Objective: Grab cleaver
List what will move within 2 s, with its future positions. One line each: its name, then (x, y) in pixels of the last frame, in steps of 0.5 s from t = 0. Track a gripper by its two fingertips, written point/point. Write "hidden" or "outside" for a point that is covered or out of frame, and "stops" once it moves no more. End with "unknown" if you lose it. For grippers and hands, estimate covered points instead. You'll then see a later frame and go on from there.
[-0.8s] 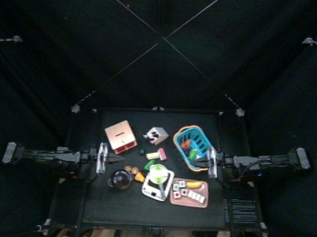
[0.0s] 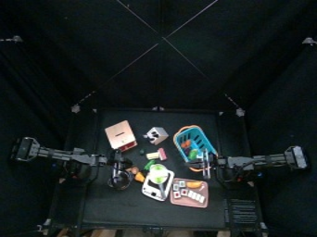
left gripper: (133, 163)/(132, 165) (139, 162)/(137, 172) (148, 163)/(146, 176) (149, 163)/(147, 175) (150, 163)/(149, 175)

